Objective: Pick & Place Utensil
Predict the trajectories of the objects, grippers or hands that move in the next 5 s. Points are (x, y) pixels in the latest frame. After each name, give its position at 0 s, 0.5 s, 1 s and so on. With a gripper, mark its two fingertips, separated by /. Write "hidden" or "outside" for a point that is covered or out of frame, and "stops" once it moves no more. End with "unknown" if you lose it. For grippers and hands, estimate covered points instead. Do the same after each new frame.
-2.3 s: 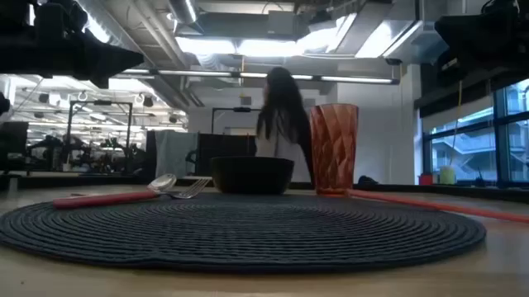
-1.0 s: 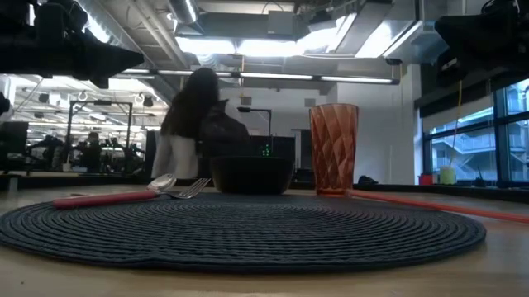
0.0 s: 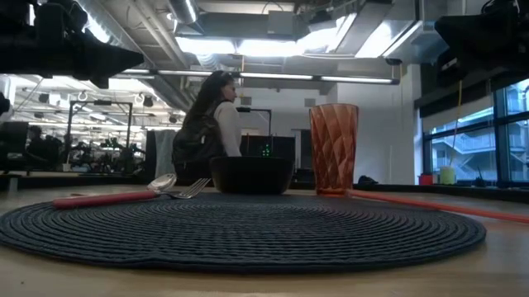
robot's left gripper: (144, 60)/(144, 60) (144, 60)/(144, 60) (144, 60)/(144, 60) (144, 60)/(144, 60) (144, 60)/(144, 60) (144, 60)/(144, 60) (144, 60)/(144, 60) (144, 60)/(144, 60) (144, 58)/(144, 58) (143, 46)/(143, 46) (143, 64)/(143, 64)
robot's right gripper: (452, 6)/(448, 9) (452, 6)/(448, 9) (452, 6)/(448, 9) (452, 6)/(448, 9) (452, 6)/(448, 9) (452, 6)/(448, 9) (452, 6)/(448, 9) (452, 6)/(448, 9) (452, 5)/(448, 9) (449, 3)/(446, 6) outside

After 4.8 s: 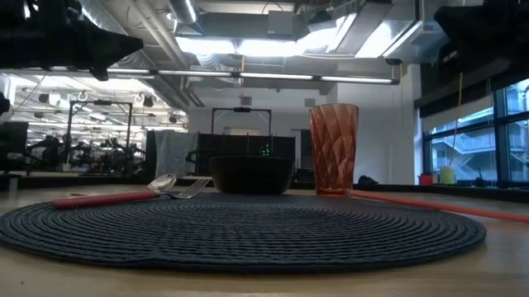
orange faceted cup: (334, 148) (334, 148) (334, 148) (334, 148) (334, 148) (334, 148) (333, 140) (331, 129) (329, 118) (324, 86) (322, 96)
robot's left gripper: (143, 45)/(143, 45) (145, 61)/(145, 61) (145, 61)/(145, 61) (145, 63)/(145, 63) (145, 63)/(145, 63) (145, 71)/(145, 71) stops
robot's right gripper: outside/(446, 1) outside (376, 15)/(376, 21) (350, 33)/(349, 39) (348, 63)/(345, 67) (345, 80)/(337, 88) (340, 101)/(334, 108) (339, 111)/(337, 114) (338, 94)/(338, 95) (331, 21)/(331, 22) (337, 29)/(336, 30)

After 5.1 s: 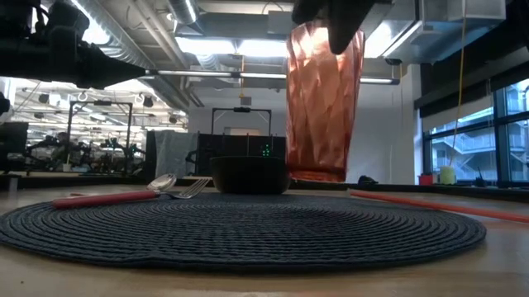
orange faceted cup: (322, 101) (320, 115) (312, 125) (311, 136) (313, 137) stops
robot's right gripper: (336, 29)/(335, 29) (326, 59)/(326, 60) (314, 71)/(314, 71) (311, 83)/(311, 84) (313, 83)/(312, 85) (315, 79)/(312, 87) (312, 53)/(309, 68) outside outside (447, 114)/(449, 121) (404, 142)/(414, 147)

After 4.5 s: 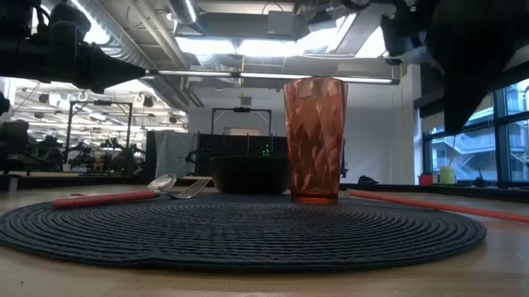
red straw: (441, 206) (441, 206) (441, 206) (443, 206) (442, 196) (438, 181) hidden hidden hidden (311, 84) (317, 97)
dark round woven placemat: (241, 232) (241, 232) (241, 232) (246, 232) (254, 232) (261, 232) stops
robot's right gripper: (447, 114)/(449, 121) (404, 142)/(414, 147) (404, 185)/(415, 183) (403, 203)/(410, 198) (414, 203)/(414, 202) (415, 172)/(415, 172) outside outside outside outside (307, 29)/(307, 29)

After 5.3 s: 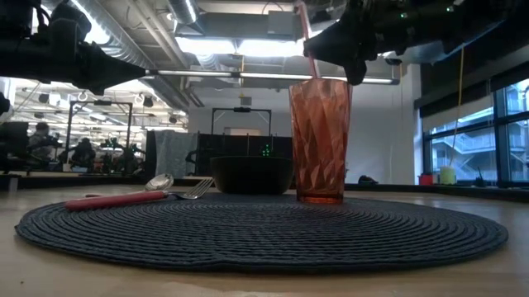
red straw: (318, 101) (325, 99) (343, 99) stops
black bowl: (252, 175) (252, 175) (252, 175) (252, 175) (252, 175) (252, 175) (252, 175) (252, 175) (252, 175) (254, 175) (241, 159)
robot's left gripper: (145, 74)/(145, 74) (145, 74)/(145, 74) (145, 74)/(145, 74) (145, 72)/(145, 72) (164, 63)/(164, 63) (214, 118)/(214, 118) (215, 153)/(211, 156) (225, 144)/(218, 149) (228, 170)/(219, 175) (231, 173)/(223, 178) (225, 169)/(225, 169)
robot's right gripper: (307, 26)/(307, 33) (308, 10)/(308, 32) outside outside (418, 7)/(418, 8) (418, 6)/(417, 7) (418, 7)/(417, 7) (419, 2)/(419, 3) stops

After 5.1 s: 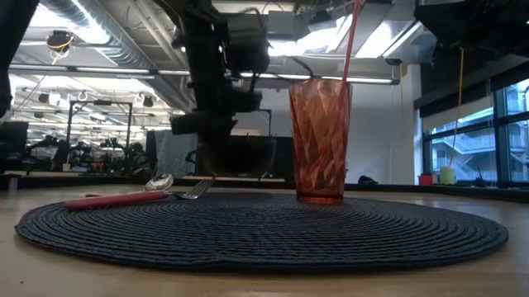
black bowl: (237, 155) (213, 114) (222, 123) (230, 133) (249, 150) (255, 161) (253, 174) stops
robot's left gripper: (225, 161)/(225, 161) (203, 113)/(202, 113) (146, 110)/(146, 110) (182, 132)/(182, 132) (195, 157)/(195, 157) (201, 158)/(198, 158) (220, 132)/(197, 131) outside (164, 55)/(163, 55) (155, 154)/(143, 154) (160, 178)/(137, 179)
robot's right gripper: outside/(421, 1) (421, 4)/(420, 5) (421, 4)/(420, 5) (420, 9)/(419, 9) (419, 14)/(418, 15) (419, 14)/(418, 14) (419, 14)/(418, 14) (419, 16)/(418, 16) (418, 23)/(417, 24) (420, 22)/(419, 23) (425, 16)/(424, 17)

